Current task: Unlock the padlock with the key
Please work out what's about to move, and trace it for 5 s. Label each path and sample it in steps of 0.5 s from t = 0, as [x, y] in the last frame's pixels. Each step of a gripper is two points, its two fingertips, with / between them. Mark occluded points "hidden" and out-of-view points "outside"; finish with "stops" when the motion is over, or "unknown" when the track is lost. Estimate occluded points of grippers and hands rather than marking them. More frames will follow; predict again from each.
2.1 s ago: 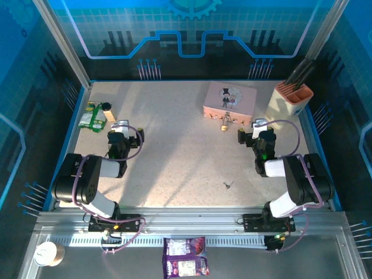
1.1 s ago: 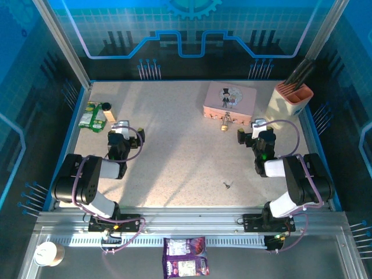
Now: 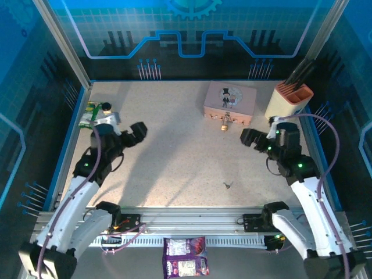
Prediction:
robot's left gripper: [125, 132]/[143, 125] [156, 157]/[174, 155] [162, 170]/[180, 167] stops
robot's right gripper: [245, 132]/[264, 138] [224, 175]/[240, 176] [226, 186]/[239, 189] [225, 188]/[236, 190] [226, 188]/[233, 190] [228, 188]/[233, 189] [228, 188]/[233, 189] [224, 183]/[230, 183] [225, 183]/[231, 183] [227, 183]/[230, 183] [230, 183]/[230, 183]

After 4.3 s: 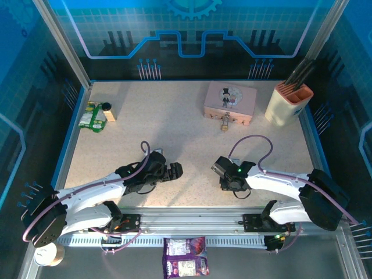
small metal key: hidden hidden hidden hidden hidden hidden [214, 160] [214, 161] [214, 161] [214, 158] [213, 152]
robot's left gripper: [161, 173]/[179, 170] [162, 173]/[180, 169] [167, 170]/[185, 167] [175, 168]/[191, 166] [194, 153]/[204, 167] [191, 148]/[199, 163] [177, 148]/[187, 164] [174, 149]/[186, 166] [173, 149]/[185, 165] [173, 149]/[185, 165] [177, 146]/[189, 159]
robot's right gripper: [227, 184]/[231, 184] [230, 184]/[230, 184] [227, 179]/[227, 179] [223, 171]/[223, 171] [212, 146]/[213, 146] [216, 153]/[220, 154] [208, 153]/[215, 151] [209, 159]/[216, 156] [210, 160]/[214, 158] [213, 161]/[213, 160] [214, 147]/[214, 147]

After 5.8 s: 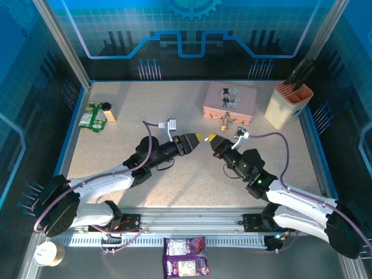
small metal key: [208, 138] [206, 137] [206, 136] [205, 136] [203, 134] [199, 136] [197, 143] [198, 151] [198, 151] [198, 152] [207, 149]
robot's left gripper: [195, 136]/[201, 135] [199, 137]/[203, 135] [202, 138]/[204, 137] [203, 138]/[204, 137] [203, 137]/[203, 137] [194, 123]/[194, 123] [194, 149]/[195, 149] [196, 151]/[196, 151] [197, 152]/[197, 152] [196, 153]/[196, 153] [184, 138]/[193, 147]
robot's right gripper: [212, 134]/[212, 134] [211, 133]/[211, 133] [209, 133]/[210, 133] [209, 133]/[209, 133] [209, 133]/[209, 134] [218, 130]/[226, 130] [209, 146]/[213, 142] [201, 153]/[202, 149] [201, 155]/[201, 152] [201, 154]/[201, 154] [206, 149]/[207, 149]

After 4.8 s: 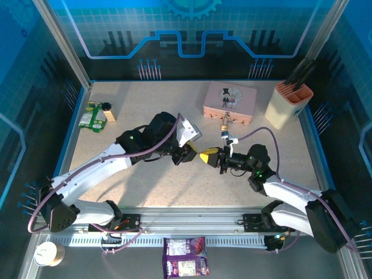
small metal key: [199, 153] [220, 144] [236, 145] [241, 147] [242, 148] [242, 149] [243, 150] [240, 151] [237, 152] stops
pink tin box: [230, 103] [230, 103] [230, 103] [230, 103] [229, 103] [229, 104] [229, 104] [215, 114] [198, 126] [190, 134] [195, 135]
robot's left gripper: [195, 150]/[197, 153] [176, 128]/[189, 130] [204, 127]/[217, 128] [219, 123]/[230, 124] [220, 125]/[231, 127] [222, 126]/[229, 127] [222, 127]/[226, 128] [211, 133]/[216, 134] [177, 143]/[182, 143] [172, 160]/[177, 160] [188, 162]/[193, 162]
robot's right gripper: [202, 154]/[202, 154] [221, 144]/[222, 144] [239, 146]/[239, 146] [243, 150]/[243, 150] [244, 150]/[244, 150] [246, 151]/[246, 151] [244, 153]/[245, 153] [243, 155]/[244, 155] [239, 155]/[239, 155] stops

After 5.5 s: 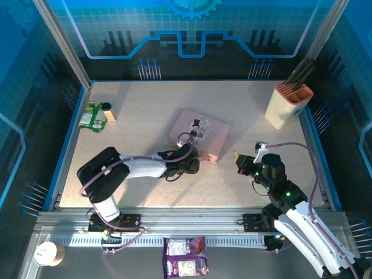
small metal key: [235, 153] [235, 152] [234, 152] [233, 153] [233, 155] [228, 159] [218, 159] [213, 159] [209, 159] [208, 158] [208, 156]
brass padlock: hidden [191, 159] [191, 159] [192, 160] [204, 159] [207, 156] [204, 150] stops
pink tin box: [199, 135] [199, 135] [199, 135] [200, 135] [207, 134] [208, 130] [205, 125] stops
robot's left gripper: [188, 164]/[195, 165] [183, 162]/[191, 162] [190, 159]/[195, 160] [193, 160]/[195, 160] [206, 161]/[207, 161] [207, 152]/[208, 152] [203, 145]/[203, 145] stops
robot's right gripper: [237, 156]/[238, 156] [236, 156]/[237, 156] [236, 155]/[236, 155] [234, 156]/[234, 156] [233, 157]/[234, 157] [230, 164]/[230, 164] [219, 163]/[220, 163] [214, 164]/[214, 164] [210, 161]/[210, 162] [210, 157]/[210, 158] [209, 158]/[209, 158]

